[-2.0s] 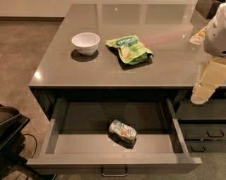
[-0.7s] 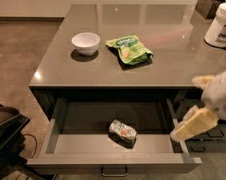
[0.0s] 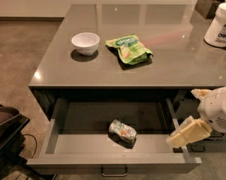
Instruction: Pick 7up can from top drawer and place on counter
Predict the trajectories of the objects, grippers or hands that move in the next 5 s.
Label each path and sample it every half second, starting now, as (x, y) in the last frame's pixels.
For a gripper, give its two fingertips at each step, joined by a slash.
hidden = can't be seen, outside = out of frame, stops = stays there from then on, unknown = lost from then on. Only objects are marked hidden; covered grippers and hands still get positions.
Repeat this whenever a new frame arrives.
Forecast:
robot gripper with yellow fingers: (168, 142)/(192, 91) (145, 152)/(168, 107) (137, 153)/(161, 110) (132, 152)/(156, 110) (116, 149)/(140, 110) (109, 148)/(133, 109) (107, 147)/(131, 109) (112, 142)/(133, 106) (114, 142)/(134, 107) (114, 141)/(132, 111) (114, 140)/(130, 116)

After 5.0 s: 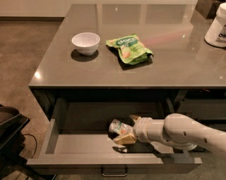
7up can: (123, 130) (123, 128) (123, 128) (128, 116) (136, 100) (136, 100) (135, 102) (134, 97) (135, 88) (135, 81) (135, 72)
robot gripper with yellow fingers: (114, 140)/(130, 116) (115, 136)/(126, 119) (116, 134)/(125, 120) (122, 124)/(131, 109) (131, 108)/(140, 93) (132, 108)/(139, 92) (132, 111)/(138, 94) (132, 106)/(137, 89) (132, 96)/(138, 79) (132, 89)/(138, 72) (132, 79)/(139, 63)

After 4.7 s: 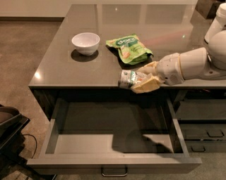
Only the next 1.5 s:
7up can: (134, 80) (135, 67) (136, 61) (136, 60)
robot gripper with yellow fingers: (131, 88)/(137, 71) (133, 74)/(139, 59) (134, 68)/(141, 53) (134, 66)/(141, 52)

